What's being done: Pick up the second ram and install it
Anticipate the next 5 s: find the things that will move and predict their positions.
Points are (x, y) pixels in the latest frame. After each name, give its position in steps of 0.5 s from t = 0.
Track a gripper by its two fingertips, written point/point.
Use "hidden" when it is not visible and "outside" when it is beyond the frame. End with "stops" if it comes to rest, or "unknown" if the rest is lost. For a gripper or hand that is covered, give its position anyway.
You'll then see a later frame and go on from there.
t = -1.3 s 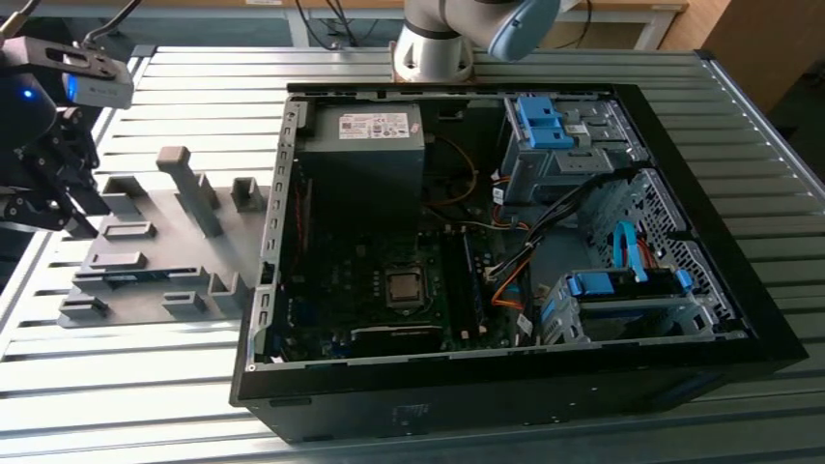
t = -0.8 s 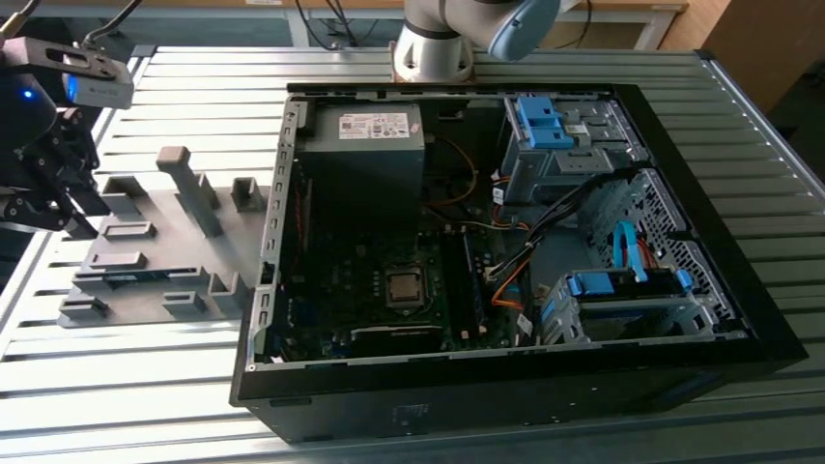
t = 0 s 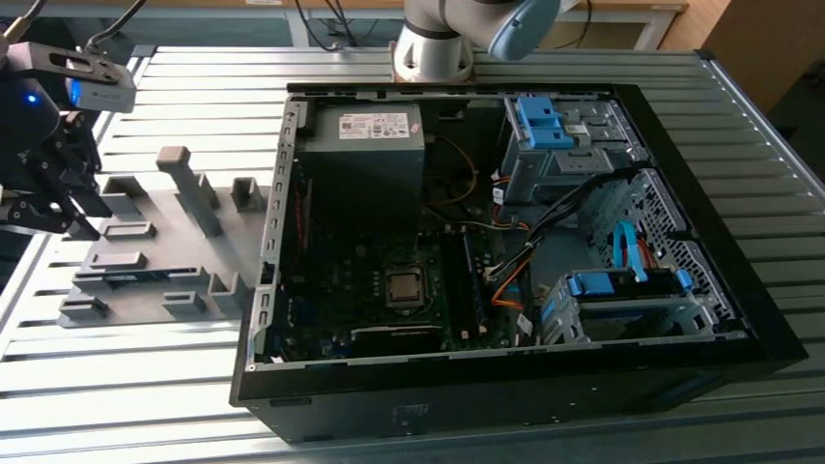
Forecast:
gripper: (104, 223)/(94, 245) (106, 226)/(96, 247) (108, 230)/(98, 252) (110, 233)/(100, 255) (111, 235)/(102, 256) (111, 235)/(102, 256) (112, 236)/(103, 257) (114, 238)/(105, 259) (116, 240)/(107, 262) (118, 243)/(110, 264) (121, 246)/(112, 267)

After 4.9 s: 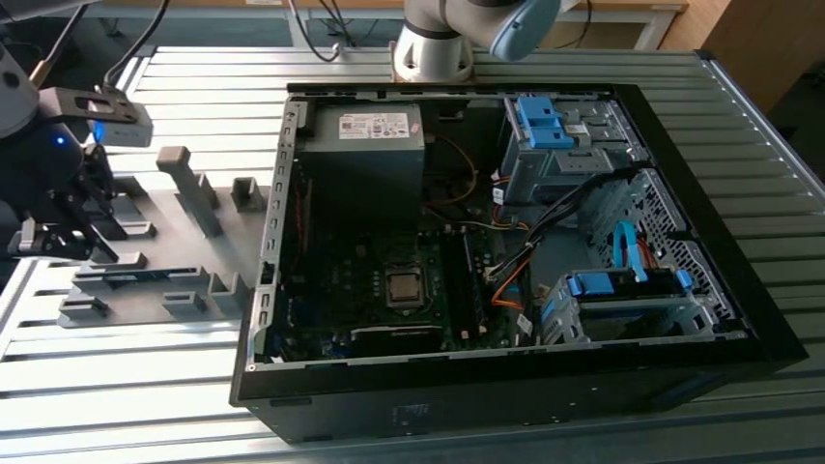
gripper: (120, 245)/(112, 266) (122, 247)/(114, 268) (123, 248)/(115, 269) (123, 248)/(115, 269) (124, 249)/(116, 270) (126, 252)/(118, 273) (127, 255)/(119, 276) (128, 258)/(121, 279) (130, 261)/(123, 281) stops

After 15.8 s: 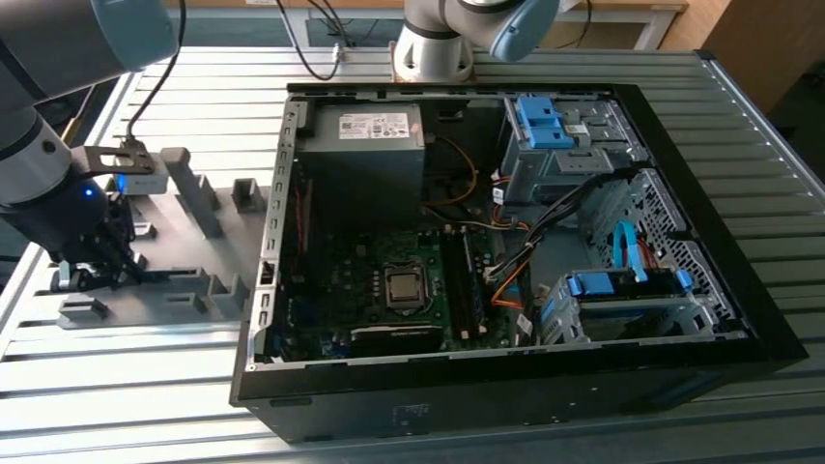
gripper: (138, 283)/(137, 286) (138, 283)/(137, 286) (137, 282)/(136, 285) (135, 281)/(134, 283) (133, 278)/(131, 281) (130, 276)/(129, 278) stops

